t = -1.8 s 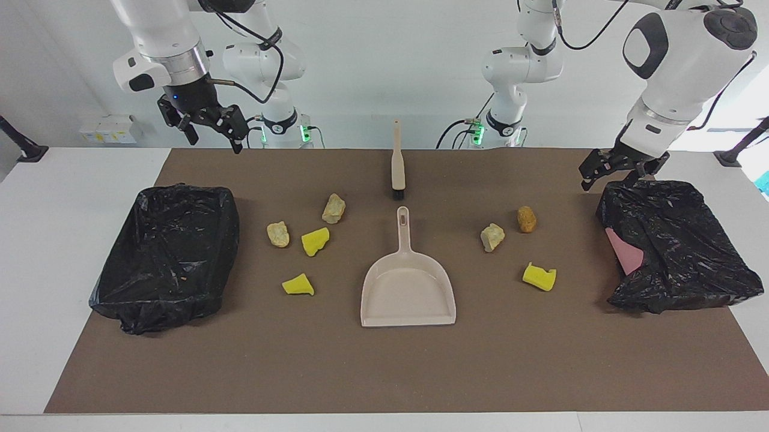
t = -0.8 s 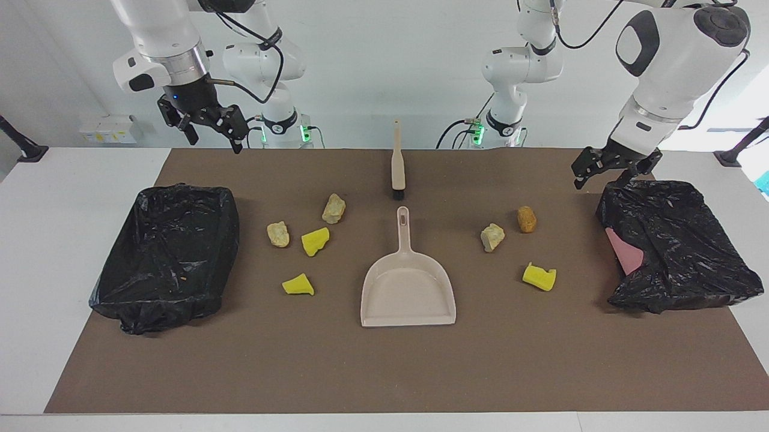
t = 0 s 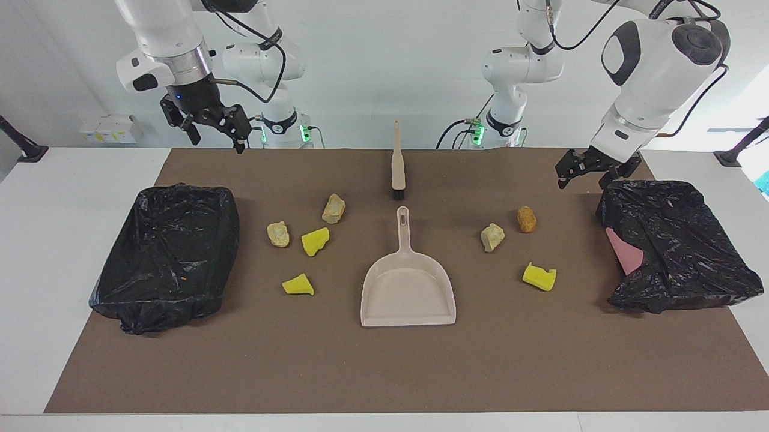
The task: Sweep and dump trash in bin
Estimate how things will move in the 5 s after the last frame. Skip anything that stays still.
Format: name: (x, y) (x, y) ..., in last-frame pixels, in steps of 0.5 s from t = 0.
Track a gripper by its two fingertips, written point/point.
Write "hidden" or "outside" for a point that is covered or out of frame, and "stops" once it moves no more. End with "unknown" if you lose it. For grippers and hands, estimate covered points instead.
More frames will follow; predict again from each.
beige plastic dustpan: (407, 283) (407, 283) (407, 283) (407, 283) (407, 283) (407, 283) (407, 283) (407, 284) (412, 283) (410, 272) (403, 263)
robot's left gripper: (548, 187)/(586, 187) (491, 182)/(525, 188) (433, 168)/(463, 176) (391, 148)/(418, 154) (387, 142)/(413, 146) (388, 143)/(409, 146) (390, 144)/(406, 146) (394, 145)/(401, 145) (393, 145)/(403, 146) (394, 146)/(403, 147) (403, 147)/(410, 147)
robot's right gripper: (204, 143)/(245, 150) (232, 166)/(274, 170) (298, 194)/(338, 197) (346, 214)/(383, 216) (374, 231)/(409, 230) (386, 230)/(419, 228) (391, 231)/(415, 229) (397, 232)/(409, 231) (381, 230)/(391, 226) (358, 237)/(365, 229) (345, 241)/(350, 231)

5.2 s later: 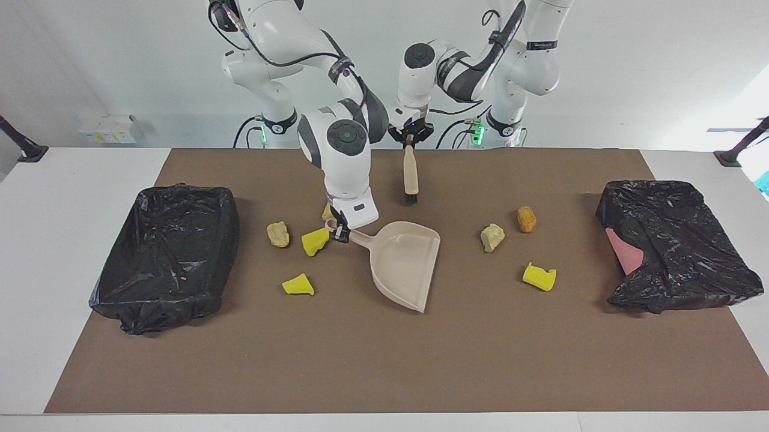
beige plastic dustpan: (400, 260) (396, 258) (392, 252) (390, 248) (388, 244) (386, 236) stops
beige hand brush with black bristles: (410, 167) (461, 188) (512, 193) (529, 191) (504, 200) (454, 219) (418, 214) (460, 224) (520, 239) (573, 250) (545, 250)
brown potato-shaped lump: (526, 218) (526, 218) (526, 218) (524, 220) (504, 228) (443, 242) (396, 232) (386, 230) stops
pale beige foam chunk: (491, 238) (491, 238) (491, 238) (491, 238) (478, 243) (435, 258) (419, 259) (416, 259) stops
yellow sponge piece: (540, 277) (540, 277) (540, 277) (540, 277) (540, 277) (540, 277) (540, 277) (540, 277) (540, 277) (540, 277) (517, 272)
robot's left gripper: (411, 153)/(418, 152) (462, 179)/(470, 176) (513, 179)/(519, 174) (503, 176)/(509, 172) (480, 194)/(487, 192) (438, 200)/(446, 200) (404, 187)/(412, 188) (438, 198)/(446, 198) (510, 219)/(518, 218) (557, 231)/(564, 230) (502, 230)/(511, 230)

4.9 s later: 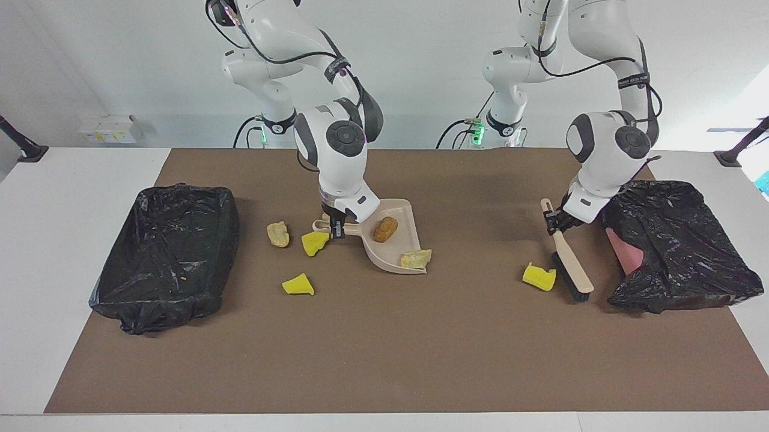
beige plastic dustpan: (386, 236) (386, 236) (386, 236) (385, 236) (373, 240) (348, 241) (288, 233) (207, 225) (154, 222) (139, 220) (137, 218)
beige hand brush with black bristles: (568, 254) (453, 231) (422, 222) (430, 223) (442, 212) (444, 198) (436, 188) stops
brown potato-shaped lump: (386, 229) (386, 229) (381, 226) (380, 218) (370, 219) (348, 218) (292, 210) (217, 201) (179, 200) (186, 203) (186, 205)
pale beige foam chunk: (416, 259) (392, 252) (383, 248) (377, 245) (365, 248) (338, 249) (274, 243) (196, 233) (171, 230) (192, 230) (190, 233)
yellow sponge piece: (540, 277) (429, 250) (402, 240) (392, 233) (380, 236) (357, 237) (299, 229) (223, 221) (192, 218) (204, 219) (204, 219)
robot's left gripper: (518, 233)/(526, 233) (441, 210)/(449, 211) (407, 190)/(415, 191) (430, 202)/(438, 202) (435, 178)/(442, 178) (423, 170)/(430, 169) (417, 172)/(436, 169) (425, 182)/(453, 180) (478, 190)/(511, 191) (545, 186)/(583, 188) (563, 183)/(603, 184)
robot's right gripper: (335, 236)/(334, 226) (335, 236)/(334, 226) (335, 236)/(334, 226) (333, 237)/(333, 227) (305, 237)/(307, 227) (238, 226)/(242, 216) (167, 216)/(173, 205) (116, 208)/(121, 198) (75, 205)/(79, 194) (62, 204)/(65, 192) (48, 200)/(49, 187)

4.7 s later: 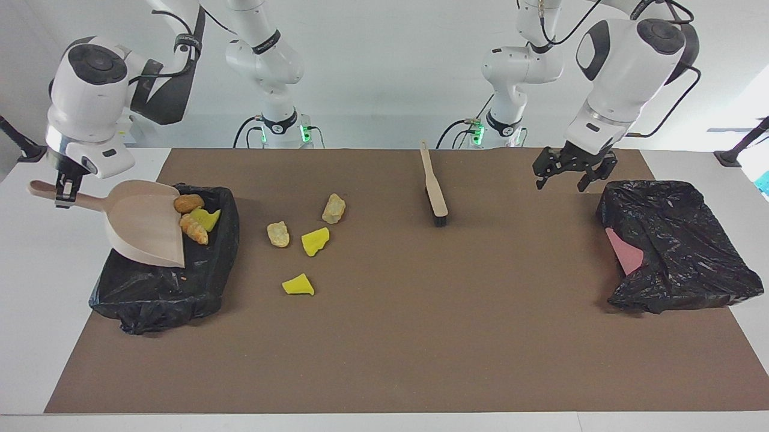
beige plastic dustpan: (139, 220) (136, 217) (133, 214) (216, 233) (300, 253) (367, 270) (420, 281) (442, 287) stops
robot's left gripper: (558, 182)/(597, 183) (564, 183)/(603, 184) (563, 183)/(603, 184) (563, 183)/(603, 184) (563, 183)/(603, 184) (563, 182)/(602, 184) (560, 182)/(600, 184) (559, 182)/(599, 184) (558, 182)/(598, 184) (556, 185)/(597, 188) (525, 203)/(565, 210)
robot's right gripper: (58, 203)/(60, 191) (44, 195)/(45, 183) (59, 190)/(63, 178) (148, 195)/(156, 186) (271, 212)/(281, 205) (339, 212)/(351, 209) (401, 223)/(413, 222) (427, 231)/(438, 230) (433, 230)/(445, 229) (428, 226)/(452, 225) (411, 195)/(445, 193)

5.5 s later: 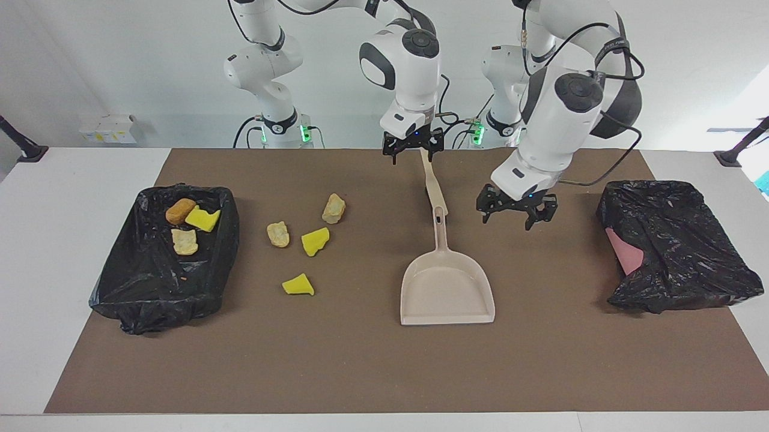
beige plastic dustpan: (446, 283) (446, 283) (446, 283) (447, 282) (453, 284) (475, 281) (488, 265) (484, 243) (441, 219) (425, 216) (421, 215)
beige hand brush with black bristles: (434, 187) (434, 187) (434, 187) (432, 186) (430, 186) (414, 185) (366, 190) (300, 203) (267, 216) stops
robot's left gripper: (476, 226)/(515, 231) (432, 240)/(466, 242) (425, 234)/(454, 236) (435, 230)/(445, 230) (446, 228)/(458, 229) (494, 210)/(507, 212) (513, 202)/(524, 208) (532, 198)/(538, 207) (493, 202)/(495, 211) (471, 196)/(474, 204) (469, 195)/(472, 203)
robot's right gripper: (396, 160)/(429, 158) (402, 149)/(432, 144) (409, 159)/(433, 155) (419, 157)/(427, 155) (418, 157)/(425, 156) (383, 148)/(391, 147) (326, 152)/(334, 154) (288, 164)/(297, 167) (272, 172)/(280, 175) (275, 177)/(284, 180) (276, 178)/(285, 181)

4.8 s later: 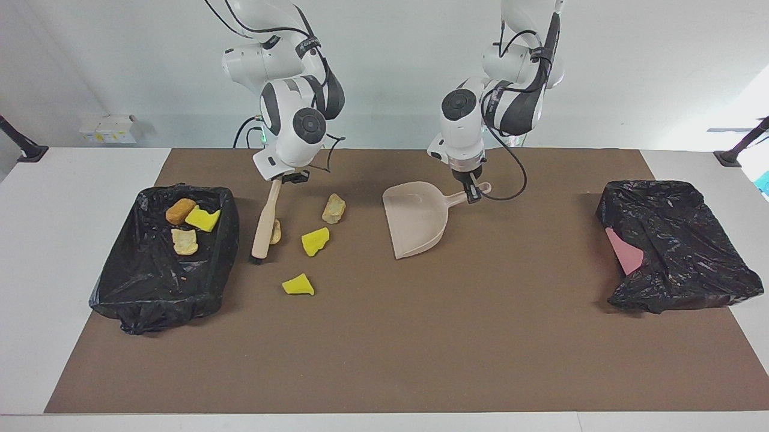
beige hand brush with black bristles: (267, 220) (276, 220) (334, 211) (362, 204) (373, 190) (349, 182) (334, 180) (350, 186) (366, 190) (384, 193) (382, 193)
pale beige foam chunk: (272, 232) (279, 232) (339, 225) (367, 217) (392, 211) (397, 206) (395, 202) (395, 201) (399, 200) (409, 208) (413, 212)
pale beige foam chunk: (334, 209) (334, 209) (347, 203) (354, 199) (358, 199) (361, 199) (362, 199) (368, 199) (379, 199) (395, 206) (399, 209)
yellow sponge piece: (315, 241) (315, 241) (357, 243) (384, 241) (404, 242) (406, 240) (402, 235) (402, 233) (402, 232) (401, 240) (406, 245)
robot's right gripper: (274, 178)/(282, 181) (296, 180)/(305, 182) (336, 176)/(344, 177) (367, 165)/(376, 165) (373, 155)/(381, 155) (348, 143)/(356, 144) (340, 143)/(347, 146) (361, 154)/(368, 156) (378, 156)/(386, 157) (391, 158)/(398, 159) (382, 157)/(390, 158)

